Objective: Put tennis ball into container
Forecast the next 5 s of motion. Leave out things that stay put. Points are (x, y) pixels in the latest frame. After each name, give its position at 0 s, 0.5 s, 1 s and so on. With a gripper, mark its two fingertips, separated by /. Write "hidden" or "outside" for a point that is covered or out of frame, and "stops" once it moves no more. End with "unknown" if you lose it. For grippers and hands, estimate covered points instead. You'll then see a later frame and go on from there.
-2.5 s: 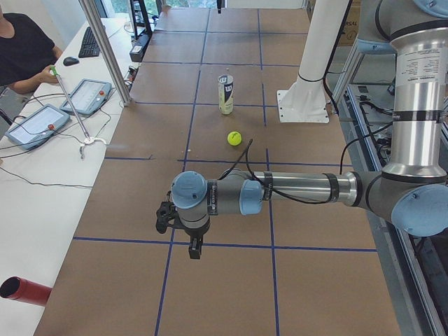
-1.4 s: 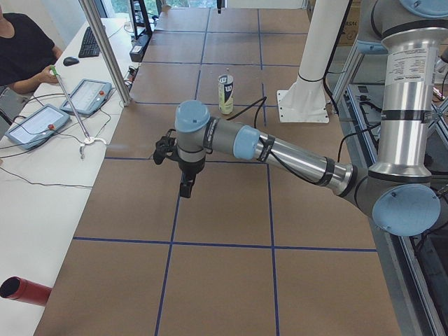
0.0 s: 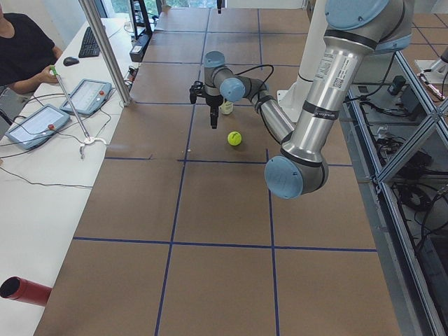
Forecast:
yellow tennis ball: (234, 139) (234, 139) (234, 139) (234, 139) (234, 139) (234, 135) (232, 128) (230, 113) (225, 87) (222, 69) (222, 70)
left gripper: (214, 129)/(214, 123) (227, 135)/(227, 129) (231, 140)/(231, 134) (232, 143)/(232, 136) (234, 144)/(234, 137) (234, 140)/(234, 133) (232, 133)/(233, 126) (230, 118)/(230, 111) (225, 92)/(225, 86) (221, 74)/(222, 68) (222, 75)/(222, 69)

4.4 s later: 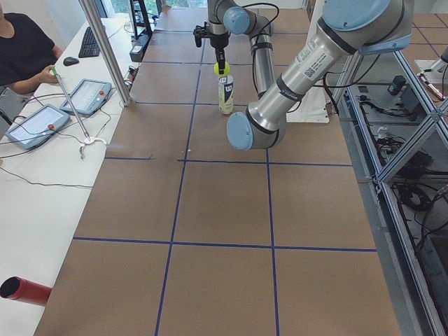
yellow tennis ball: (222, 69) (222, 70) (222, 70) (223, 71) (224, 75) (225, 79) stops
left gripper: (221, 74)/(222, 68) (222, 74)/(222, 69) (222, 75)/(222, 70) (223, 76)/(223, 71) (214, 83)/(214, 78) (205, 90)/(206, 85) (195, 109)/(196, 103) (182, 158)/(180, 153) (176, 199)/(173, 193) (183, 224)/(183, 217) (190, 249)/(192, 241)

